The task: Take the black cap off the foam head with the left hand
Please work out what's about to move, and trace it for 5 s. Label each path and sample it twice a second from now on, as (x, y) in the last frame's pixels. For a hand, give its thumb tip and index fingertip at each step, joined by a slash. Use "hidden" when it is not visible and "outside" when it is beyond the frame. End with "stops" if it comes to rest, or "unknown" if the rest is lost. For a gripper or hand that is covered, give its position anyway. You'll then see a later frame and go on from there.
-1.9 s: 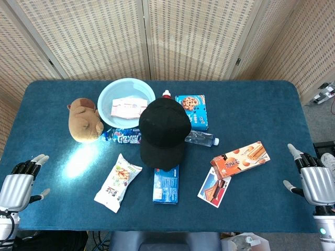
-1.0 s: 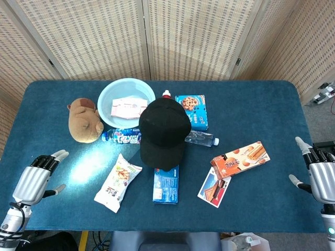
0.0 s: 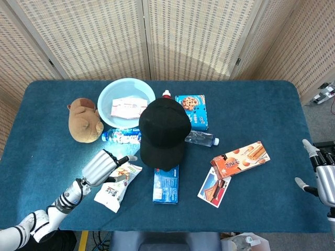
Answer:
black cap: (164, 133) (164, 133) (164, 133) (164, 133) (164, 133) (164, 131) (165, 127) (167, 118) (166, 107) (159, 95) (136, 86)
left robot hand: (127, 176)/(137, 158) (137, 171)/(150, 155) (146, 168)/(155, 153) (152, 167)/(158, 153) (155, 165)/(160, 154) (155, 162)/(160, 154) (159, 156)/(163, 148) (166, 141)/(171, 131) (166, 119)/(169, 110) (158, 95)/(158, 88) (131, 79)/(130, 72)
right robot hand: (296, 178)/(304, 140) (298, 179)/(306, 140) (300, 179)/(309, 141) (302, 179)/(312, 141) (304, 179)/(314, 141) (304, 179)/(314, 141) (304, 179)/(314, 141) stops

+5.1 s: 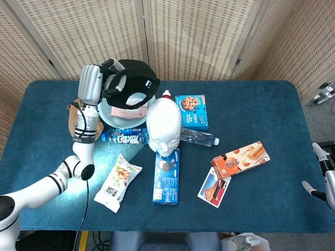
black cap: (131, 84) (105, 95) (88, 119) (80, 125) (82, 130) (81, 137) (80, 139) (81, 142) (77, 147) (75, 151) (75, 152)
brown capybara plush toy: (85, 121) (85, 121) (84, 121) (82, 121) (81, 122) (80, 122) (81, 121) (82, 121) (80, 122) (77, 123) (76, 123)
left robot hand: (125, 76)/(124, 69) (97, 93)/(96, 86) (83, 120)/(83, 113) (75, 130)/(75, 124) (73, 134)/(73, 129) (77, 145)/(77, 140) (80, 156)/(82, 150) (77, 165)/(81, 158) (68, 176)/(79, 156) (57, 184)/(65, 155) (46, 181)/(44, 145)
right robot hand: (303, 182)/(314, 143) (300, 183)/(310, 144) (299, 182)/(307, 144) (297, 182)/(306, 144) (298, 183)/(306, 144) (296, 183)/(305, 144) (296, 183)/(304, 145) (295, 183)/(303, 145) (294, 183)/(302, 145) (294, 183)/(302, 145) (291, 186)/(297, 147)

